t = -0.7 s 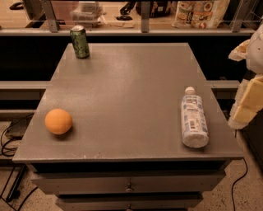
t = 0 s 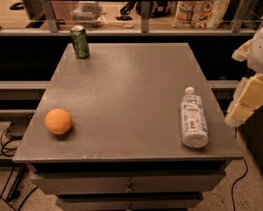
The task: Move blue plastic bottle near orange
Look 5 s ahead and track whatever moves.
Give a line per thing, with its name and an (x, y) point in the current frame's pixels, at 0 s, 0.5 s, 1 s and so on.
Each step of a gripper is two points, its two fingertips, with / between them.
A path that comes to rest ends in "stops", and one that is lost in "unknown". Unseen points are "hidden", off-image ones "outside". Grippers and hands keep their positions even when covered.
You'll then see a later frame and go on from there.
clear plastic bottle with blue label: (194, 120) (194, 120) (194, 120) (194, 120) (194, 120) (194, 120) (195, 121) (196, 121) (196, 121) (195, 115) (189, 77)
robot gripper with yellow fingers: (231, 123)/(234, 56) (216, 119)/(234, 61) (202, 114)/(235, 65) (186, 114)/(231, 72) (169, 123)/(218, 85) (159, 129)/(210, 96) (163, 130)/(210, 103) (169, 127)/(205, 106) (174, 125)/(200, 109) (176, 118)/(195, 105) (168, 82)/(189, 68)

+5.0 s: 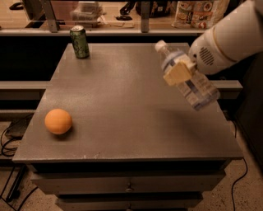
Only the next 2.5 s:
clear plastic bottle with blue label: (189, 77) (185, 73) (165, 77) (137, 86) (109, 94) (103, 105)
robot gripper with yellow fingers: (168, 82)/(189, 68) (164, 79)/(186, 65) (145, 84)/(166, 69) (117, 92)/(138, 77) (90, 101)/(110, 86) (85, 112)/(104, 97)

